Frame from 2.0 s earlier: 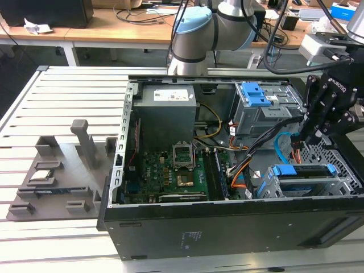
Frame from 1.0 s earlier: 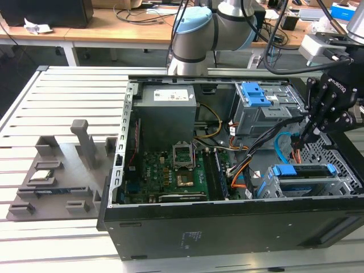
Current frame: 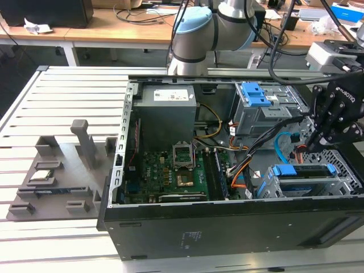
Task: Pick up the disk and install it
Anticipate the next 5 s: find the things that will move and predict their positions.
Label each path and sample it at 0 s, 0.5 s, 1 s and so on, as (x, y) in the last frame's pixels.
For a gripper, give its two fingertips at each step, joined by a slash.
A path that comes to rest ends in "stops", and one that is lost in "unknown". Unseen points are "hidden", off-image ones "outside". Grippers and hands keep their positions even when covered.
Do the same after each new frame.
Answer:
orange and red power cable: (300, 154) (302, 155) (303, 156) (305, 157) stops
black robot gripper: (305, 148)/(308, 153) (307, 152)/(310, 157) (309, 155)/(312, 160) (310, 158)/(313, 163) (311, 160)/(314, 164) (311, 161)/(314, 165) (311, 161)/(313, 165) (311, 162)/(313, 166) stops

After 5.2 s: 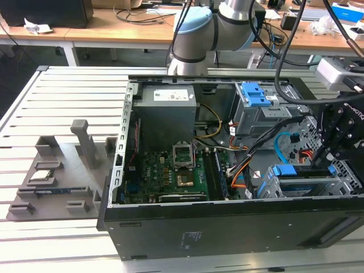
black robot gripper: (311, 164)/(314, 169) (311, 165)/(314, 169) (310, 165)/(313, 169) (310, 165)/(313, 169) (312, 162)/(316, 168) (315, 157)/(320, 166) (318, 153)/(323, 161) (320, 148)/(325, 156) (323, 144)/(328, 151) (324, 140)/(329, 147) (325, 138)/(331, 144)

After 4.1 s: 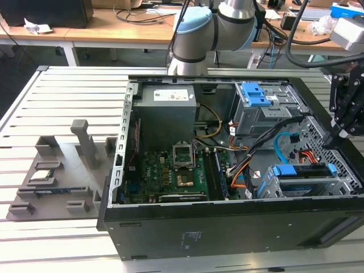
black robot gripper: (323, 143)/(328, 150) (324, 140)/(330, 147) (326, 137)/(331, 144) (327, 134)/(333, 141) (326, 134)/(332, 140) (325, 133)/(331, 140) (324, 132)/(330, 139) (323, 132)/(329, 138) (321, 130)/(326, 136) (318, 128)/(324, 134) (314, 125)/(319, 131)

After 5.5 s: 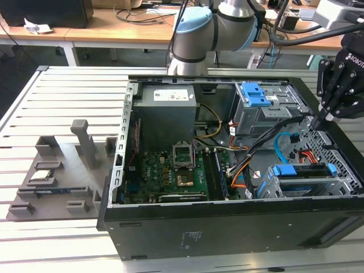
black robot gripper: (311, 125)/(316, 131) (305, 125)/(309, 131) (299, 125)/(304, 132) (293, 125)/(298, 132) (292, 126)/(297, 132) (290, 125)/(297, 136) (288, 126)/(297, 139) (286, 129)/(294, 142) (286, 132)/(294, 145) (287, 136)/(294, 147) (288, 139)/(294, 149)

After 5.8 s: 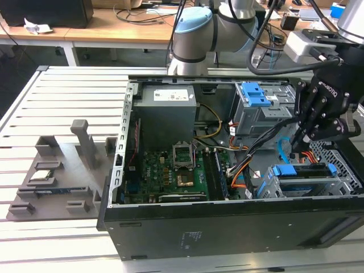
blue SATA cable: (286, 149) (289, 151) (291, 153) stops
black robot gripper: (291, 144)/(294, 152) (294, 151)/(298, 158) (299, 157)/(302, 163) (302, 161)/(306, 166) (304, 162)/(307, 168) (305, 163)/(308, 168) (305, 163)/(308, 169) (304, 164)/(307, 169) (304, 164)/(307, 169) stops

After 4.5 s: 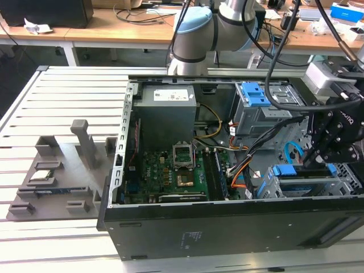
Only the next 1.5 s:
black robot gripper: (303, 164)/(306, 169) (302, 162)/(307, 171) (302, 159)/(308, 170) (306, 150)/(312, 159)

